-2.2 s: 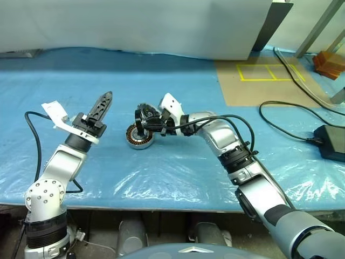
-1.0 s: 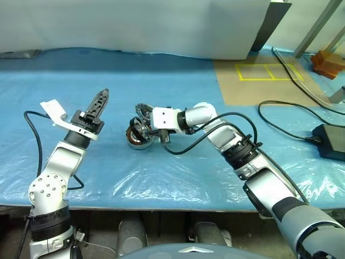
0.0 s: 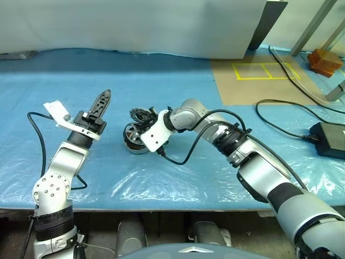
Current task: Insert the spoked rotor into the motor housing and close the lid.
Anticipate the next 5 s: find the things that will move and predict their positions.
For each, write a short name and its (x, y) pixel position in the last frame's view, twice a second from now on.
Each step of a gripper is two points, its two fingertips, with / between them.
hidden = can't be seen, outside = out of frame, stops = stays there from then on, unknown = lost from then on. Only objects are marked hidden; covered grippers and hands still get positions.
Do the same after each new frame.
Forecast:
round silver motor lid: (143, 116) (145, 113) (146, 112) (142, 117) (144, 117) (144, 117) (145, 117) (142, 126) (140, 135) (138, 139) (138, 139)
left gripper: (110, 90)/(110, 97) (112, 91)/(112, 98) (113, 91)/(113, 98) (118, 93)/(118, 100) (115, 91)/(115, 98) (114, 95)/(113, 99) (128, 144)/(122, 135) (129, 150)/(122, 140) (129, 153)/(122, 143) (130, 154)/(121, 144) (130, 156)/(122, 146)
right gripper: (137, 132)/(141, 124) (137, 128)/(142, 121) (139, 128)/(144, 121) (135, 128)/(137, 115) (145, 122)/(137, 108) (155, 93)/(158, 93) (143, 100)/(145, 98) (136, 115)/(139, 113) (130, 130)/(132, 128) (125, 137)/(130, 131) (125, 138)/(132, 124)

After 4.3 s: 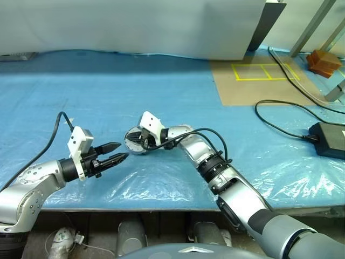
left gripper: (129, 154)/(121, 144) (130, 156)/(122, 145) (131, 157)/(122, 147) (127, 160)/(119, 151) (127, 159)/(119, 150) (128, 158)/(119, 149) (128, 158)/(120, 149) (129, 159)/(121, 150) stops
right gripper: (126, 137)/(129, 134) (125, 138)/(131, 127) (125, 138)/(133, 119) (129, 144)/(136, 122) (131, 140)/(135, 129) (129, 131)/(131, 128) (130, 134)/(134, 126) (133, 141)/(138, 123) (133, 141)/(138, 122) (131, 139)/(137, 123) (130, 138)/(137, 123)

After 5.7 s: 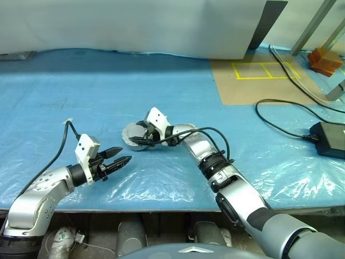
round silver motor housing: (138, 138) (139, 137) (140, 136) (142, 136) (146, 135) (145, 137) (149, 137) (147, 138) (146, 138) (148, 135) (147, 135)
round silver motor lid: (136, 134) (137, 134) (139, 133) (141, 133) (146, 132) (144, 134) (148, 133) (146, 135) (146, 135) (148, 132) (147, 132)
left gripper: (132, 156)/(123, 148) (133, 153)/(124, 145) (133, 149)/(125, 141) (135, 145)/(127, 138) (142, 139)/(136, 134) (132, 135)/(129, 134) (136, 134)/(134, 133) stops
right gripper: (129, 139)/(135, 124) (130, 138)/(137, 123) (131, 138)/(138, 123) (133, 137)/(141, 122) (138, 136)/(145, 121) (137, 139)/(143, 124) (140, 138)/(147, 123) (136, 143)/(144, 125) (136, 141)/(145, 123) (145, 122)/(157, 111) (153, 130)/(164, 124)

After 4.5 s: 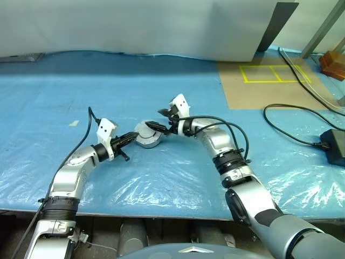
round silver motor housing: (148, 135) (147, 135) (145, 137) (145, 138) (145, 139) (144, 136) (144, 131) (144, 126) (136, 116) stops
round silver motor lid: (148, 132) (147, 132) (145, 134) (145, 136) (145, 138) (144, 135) (144, 129) (143, 124) (136, 114) stops
left gripper: (139, 133)/(136, 133) (138, 133)/(135, 132) (136, 133)/(133, 132) (135, 133)/(133, 133) (135, 134)/(132, 133) (132, 131)/(129, 132) (128, 127)/(125, 129) (123, 122)/(121, 126) (128, 119)/(126, 125) (147, 109)/(143, 116) (144, 105)/(142, 112)
right gripper: (145, 122)/(157, 111) (153, 130)/(164, 124) (151, 133)/(160, 130) (149, 132)/(155, 132) (147, 131)/(150, 134) (148, 127)/(150, 131) (149, 121)/(152, 126) (151, 115)/(153, 120) (144, 105)/(147, 112) stops

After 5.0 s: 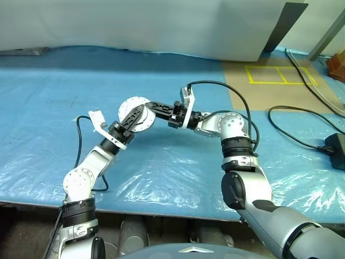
round silver motor housing: (137, 115) (138, 114) (139, 113) (110, 100) (93, 112) (83, 115) (86, 114) (81, 117) stops
round silver motor lid: (137, 114) (138, 112) (139, 111) (110, 98) (92, 110) (82, 113) (85, 112) (80, 114) stops
left gripper: (144, 105)/(142, 112) (145, 103)/(142, 110) (145, 101)/(143, 109) (114, 88)/(114, 96) (95, 101)/(95, 109) (81, 105)/(82, 112) (51, 100)/(53, 106) (132, 105)/(122, 105) (165, 101)/(149, 97) (163, 91)/(146, 90) (155, 82)/(136, 81)
right gripper: (145, 104)/(148, 110) (145, 102)/(148, 110) (145, 100)/(148, 110) (142, 101)/(145, 110) (140, 101)/(143, 111) (137, 104)/(142, 112) (139, 104)/(143, 110) (162, 106)/(172, 105) (177, 100)/(190, 98) (188, 94)/(203, 93) (188, 91)/(204, 90)

